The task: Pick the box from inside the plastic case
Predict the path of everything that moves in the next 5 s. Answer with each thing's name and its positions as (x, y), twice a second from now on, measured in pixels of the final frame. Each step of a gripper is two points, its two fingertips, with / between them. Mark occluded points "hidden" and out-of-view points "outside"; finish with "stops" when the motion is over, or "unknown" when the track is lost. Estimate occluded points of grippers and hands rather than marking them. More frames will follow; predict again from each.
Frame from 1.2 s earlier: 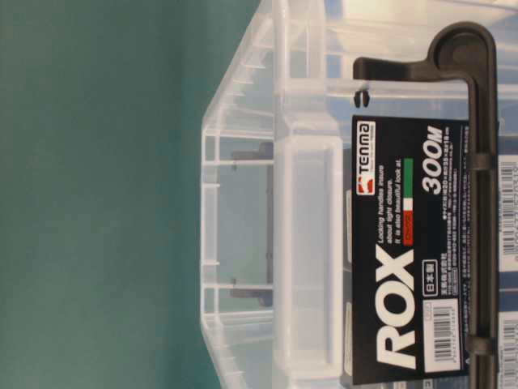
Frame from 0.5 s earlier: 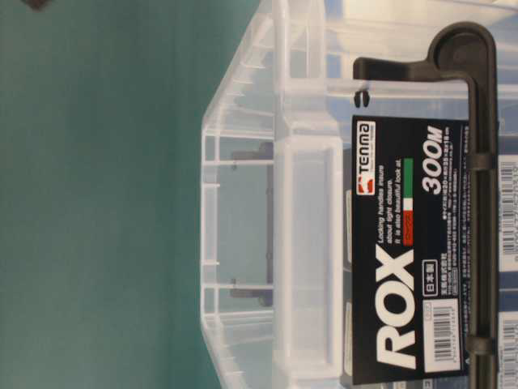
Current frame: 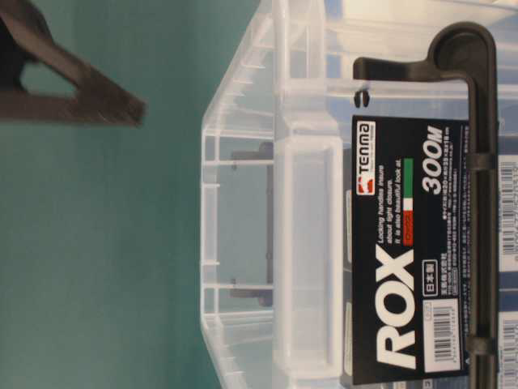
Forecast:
small black box with barcode label: (437, 207) (437, 207) (437, 207) (437, 207) (436, 209) (435, 211) (434, 208) (430, 204) (419, 203) (316, 206) (179, 133)
black robot gripper: (144, 112)/(138, 118) (202, 165)/(197, 172) (253, 217)/(246, 223) (318, 217)/(307, 220) (359, 225)/(344, 227) (382, 233)/(366, 233) (388, 236)/(371, 235) (393, 227)/(376, 226) (391, 207)/(378, 206) (308, 212)/(297, 210) (176, 138)/(170, 138)

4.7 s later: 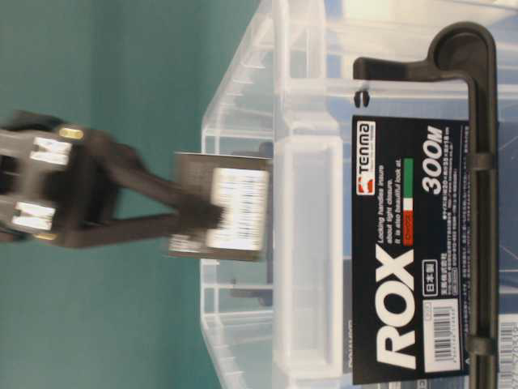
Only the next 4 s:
small black box with barcode label: (220, 207) (161, 100) (120, 2) (281, 2) (378, 2) (396, 3) stops
black robot gripper: (222, 216)/(212, 211) (156, 103)/(151, 105) (108, 1)/(108, 8) (266, 14)/(269, 3) (362, 20)/(367, 0) (379, 24)/(385, 0) (347, 37)/(358, 6) (202, 58)/(226, 47) (44, 31)/(50, 23)

